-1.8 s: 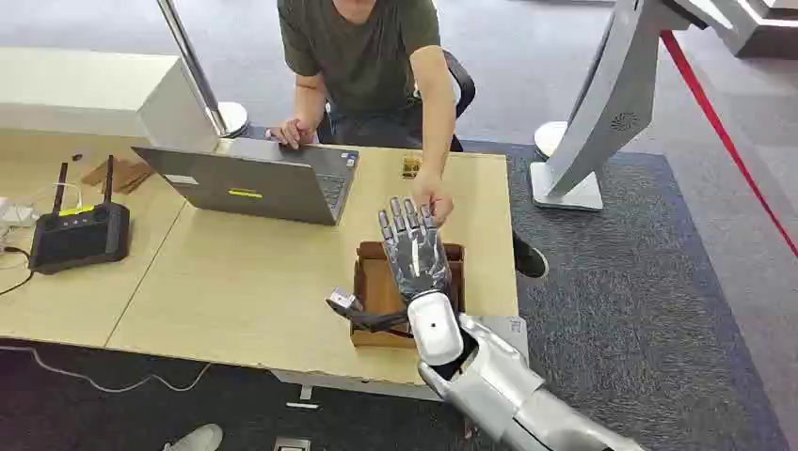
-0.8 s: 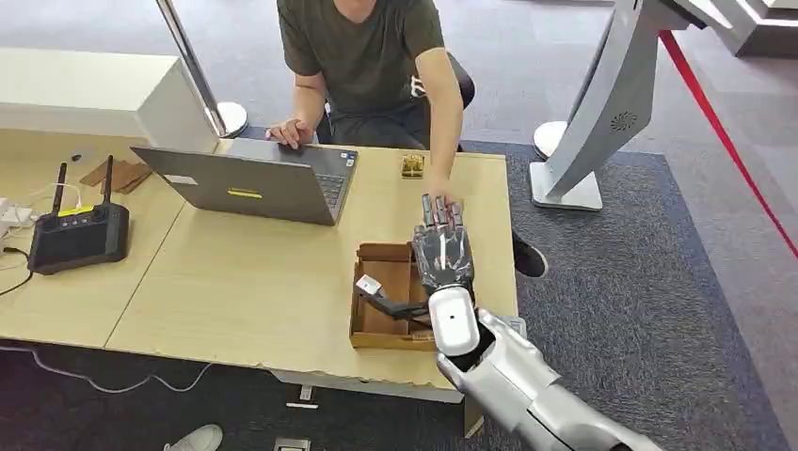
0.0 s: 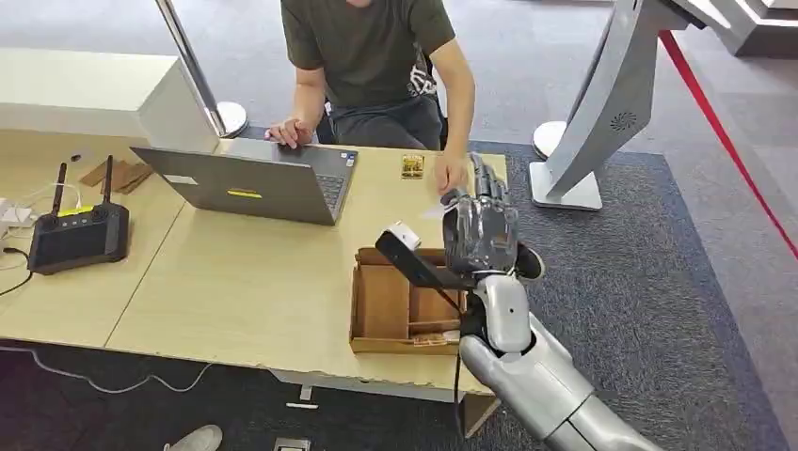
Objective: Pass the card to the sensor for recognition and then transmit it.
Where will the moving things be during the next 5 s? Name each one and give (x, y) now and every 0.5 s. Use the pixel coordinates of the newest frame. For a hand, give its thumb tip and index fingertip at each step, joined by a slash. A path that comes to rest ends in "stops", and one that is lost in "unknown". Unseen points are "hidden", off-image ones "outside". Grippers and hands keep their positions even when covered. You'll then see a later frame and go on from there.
white ID card: (444, 209) (511, 177) (528, 220) (543, 264) (539, 303) (516, 321) (501, 333) (496, 342) (493, 348) (490, 352) (471, 324)
robot hand: (455, 211)/(446, 198) (521, 187)/(514, 163) (531, 230)/(530, 209) (541, 274)/(546, 256) (541, 311)/(542, 294) (521, 328)/(517, 312) (505, 341)/(500, 324) (499, 350)/(493, 335) (496, 355)/(489, 342) (496, 359)/(491, 344) (478, 330)/(474, 313)

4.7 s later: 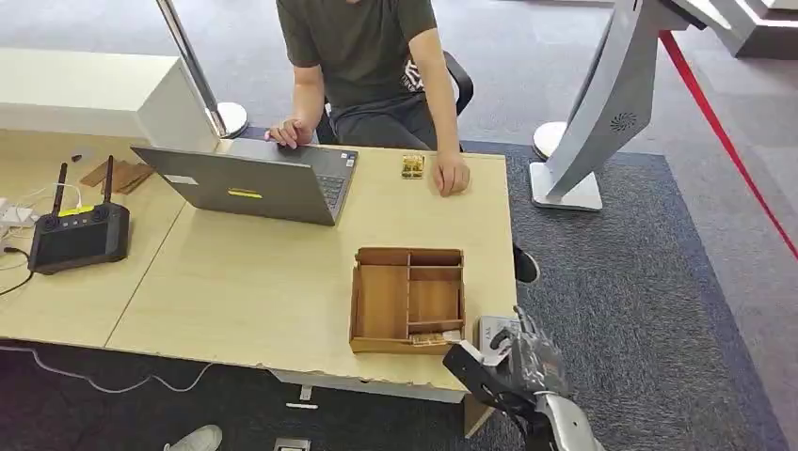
white ID card: (489, 354) (458, 305) (428, 256) (404, 217) hidden hidden hidden hidden (357, 221) (358, 232) hidden
robot hand: (496, 360)/(493, 345) (466, 309)/(461, 292) (436, 259)/(429, 239) (409, 219)/(401, 198) (397, 222)/(388, 204) (384, 226)/(375, 211) (373, 228)/(363, 215) (365, 229)/(354, 217) (365, 225)/(355, 209) (369, 229)/(359, 208) (376, 230)/(360, 179)
human hand on the right: (438, 187)/(445, 196) (437, 183)/(445, 192) (437, 180)/(445, 188) (431, 175)/(440, 185) (404, 167)/(414, 179) (378, 159)/(388, 174) (358, 166)/(370, 181) (349, 193)/(363, 208) (352, 213)/(365, 219) (363, 209)/(375, 217) (376, 170)/(387, 183)

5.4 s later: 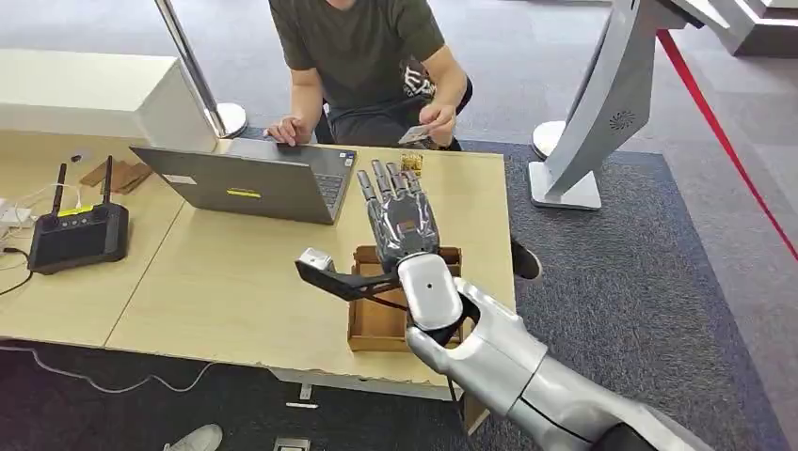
white ID card: (415, 133) (455, 147) (451, 182) (453, 180) (456, 179) (456, 178) (456, 177) (456, 174) hidden hidden hidden
robot hand: (380, 234)/(362, 172) (363, 252)/(348, 162) (385, 319)/(399, 224) (408, 342)/(416, 249) (430, 365)/(432, 273) (433, 382)/(430, 294) (426, 391)/(420, 307) (420, 392)/(414, 310) (409, 390)/(402, 310) (405, 388)/(396, 312) (411, 377)/(405, 304)
human hand on the right: (423, 122)/(425, 131) (449, 128)/(458, 138) (449, 169)/(459, 184) (448, 169)/(460, 183) (448, 169)/(462, 182) (448, 169)/(463, 182) (447, 169)/(462, 181) (448, 167)/(465, 180) (450, 164)/(472, 180) (449, 167)/(461, 182) (449, 168)/(458, 182)

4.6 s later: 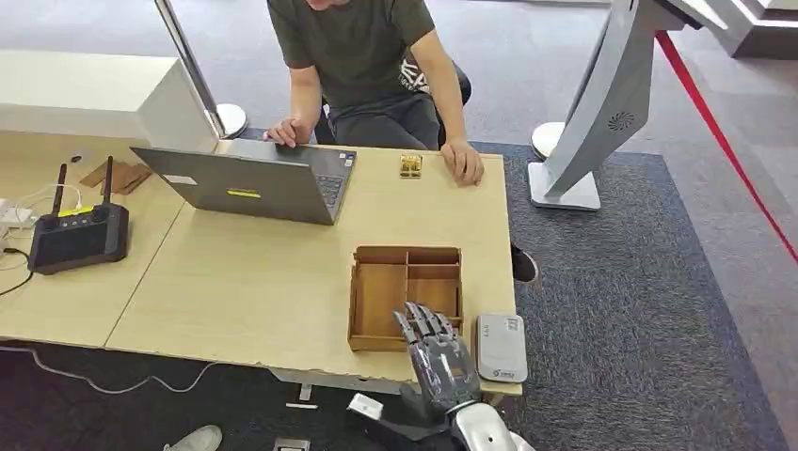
tan printed card: hidden hidden (428, 339) (428, 339) (428, 339) (426, 336) (424, 333) (431, 299) (425, 267) (409, 250) (404, 247)
robot hand: (404, 387)/(395, 313) (412, 374)/(407, 302) (421, 360)/(419, 291) (425, 351)/(424, 293) (429, 344)/(426, 299) (431, 341)/(428, 308) (433, 338)/(429, 316) (440, 298)/(437, 280) (437, 257)/(430, 242) (419, 237)/(411, 223) (414, 236)/(405, 224)
human hand on the right: (449, 168)/(459, 182) (449, 168)/(458, 182) (449, 168)/(458, 182) (449, 168)/(458, 182) (449, 168)/(458, 182) (449, 168)/(458, 182) (449, 168)/(458, 182) (445, 168)/(452, 182) (435, 164)/(443, 176) (419, 169)/(427, 182) (396, 199)/(407, 216)

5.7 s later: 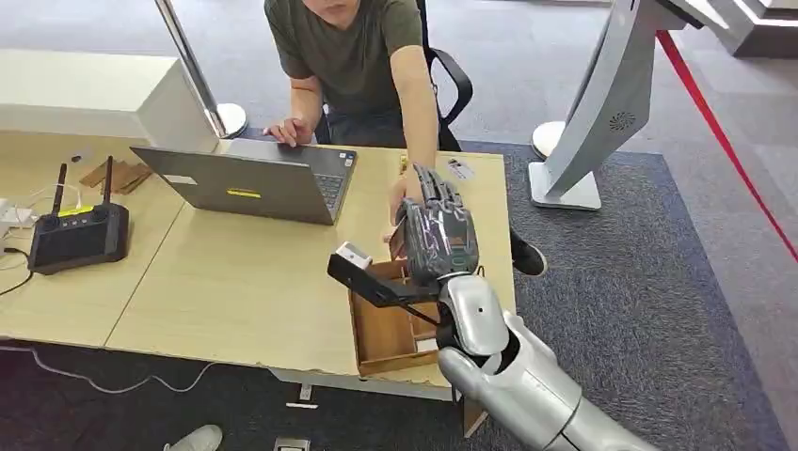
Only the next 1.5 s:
tan printed card: (398, 240) (391, 211) (384, 182) (378, 153)
robot hand: (409, 233)/(399, 217) (440, 231)/(434, 203) (471, 230)/(469, 189) (503, 228)/(504, 176)
human hand on the right: (393, 222)/(388, 239) (386, 196)/(385, 211) (379, 171)/(382, 184) (373, 146)/(379, 156)

